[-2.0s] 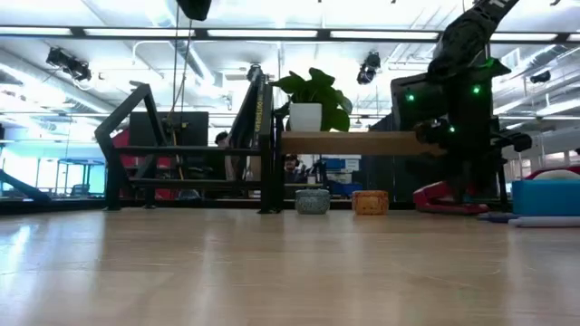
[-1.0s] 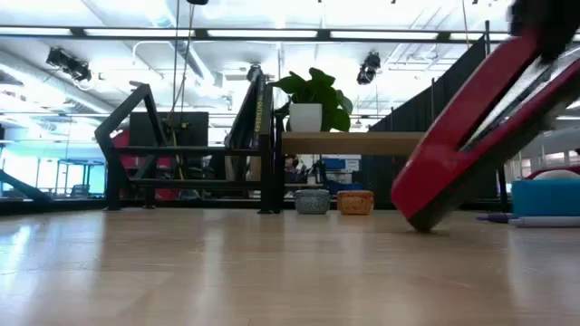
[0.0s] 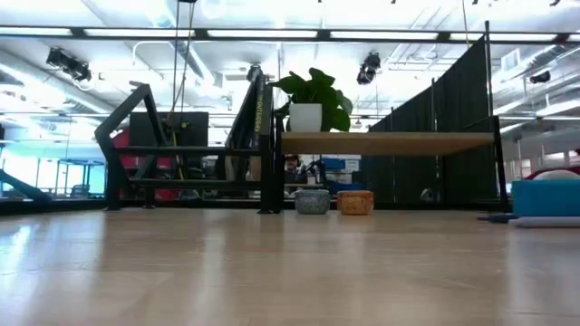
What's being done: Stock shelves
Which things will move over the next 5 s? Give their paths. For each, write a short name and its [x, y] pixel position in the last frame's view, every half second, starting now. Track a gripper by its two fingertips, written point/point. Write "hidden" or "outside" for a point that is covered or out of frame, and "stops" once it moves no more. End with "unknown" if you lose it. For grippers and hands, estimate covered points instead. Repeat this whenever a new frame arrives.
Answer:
red stapler: hidden hidden hidden hidden hidden hidden [562, 216] [564, 216] [541, 219] [476, 187] [394, 129]

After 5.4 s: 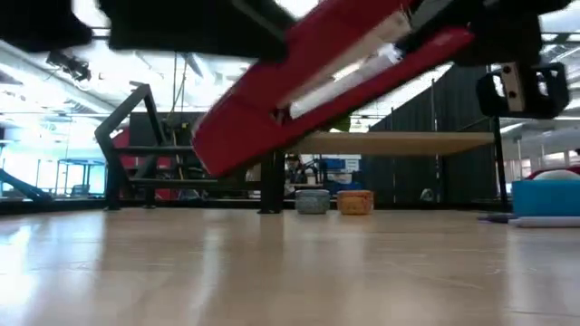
red stapler: [328, 83] [317, 65] [306, 47] [318, 85] [503, 56] hidden hidden hidden hidden hidden hidden
left gripper: [286, 54]/[295, 29] [267, 75]/[274, 54] [247, 96]/[252, 80] [242, 116]/[265, 96] [473, 63]/[471, 43] outside outside outside outside outside outside
right gripper: [399, 47]/[412, 24] [386, 42]/[396, 19] [373, 36]/[381, 14] [382, 60]/[426, 29] outside outside outside outside outside outside outside

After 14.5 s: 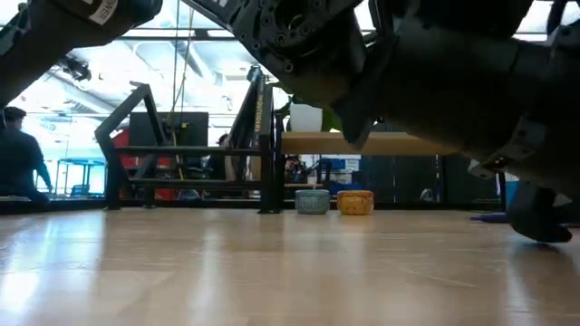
right gripper: outside outside outside outside outside [384, 82]/[399, 78] [374, 122]/[392, 118] [360, 171]/[384, 168] [353, 214]/[382, 212] [360, 215]/[389, 211] [344, 201]/[372, 203]

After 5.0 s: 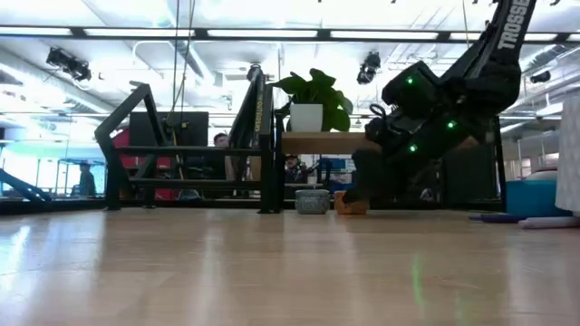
orange patterned tin: [352, 203] [352, 203] [348, 203] [336, 202] [335, 202] stops
grey patterned tin: [313, 202] [313, 202] [310, 202] [298, 202] stops
right gripper: [344, 201]/[372, 203] [337, 194]/[366, 198] [340, 196]/[368, 199] [350, 204]/[370, 204] [366, 213]/[382, 212] [355, 204]/[372, 205] [346, 197]/[361, 199] [341, 197]/[358, 198] [349, 187]/[379, 188] [326, 215]/[372, 213] [326, 214]/[363, 212]

